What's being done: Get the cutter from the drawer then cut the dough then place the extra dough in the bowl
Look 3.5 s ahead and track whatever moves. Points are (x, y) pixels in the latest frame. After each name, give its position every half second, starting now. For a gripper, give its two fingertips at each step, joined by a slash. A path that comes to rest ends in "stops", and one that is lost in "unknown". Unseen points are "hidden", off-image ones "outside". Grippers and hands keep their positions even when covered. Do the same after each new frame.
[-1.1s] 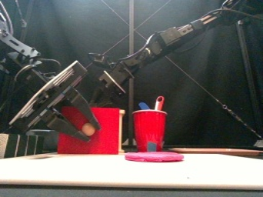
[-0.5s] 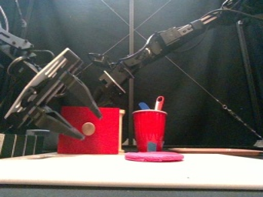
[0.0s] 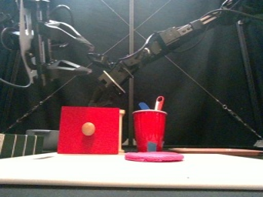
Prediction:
left gripper: (93, 49)/(91, 72) (76, 42)/(78, 57) (73, 64)/(72, 74) (69, 69)/(69, 79) (67, 73)/(66, 82) (65, 75)/(65, 85) (64, 79)/(63, 88) (62, 82)/(61, 91)
right gripper: (87, 114)/(90, 114) (96, 91)/(98, 92) (95, 88)/(99, 91) (95, 108)/(100, 110) (92, 120)/(98, 122) (94, 123)/(100, 125) (111, 99)/(117, 100) (128, 76)/(133, 76)

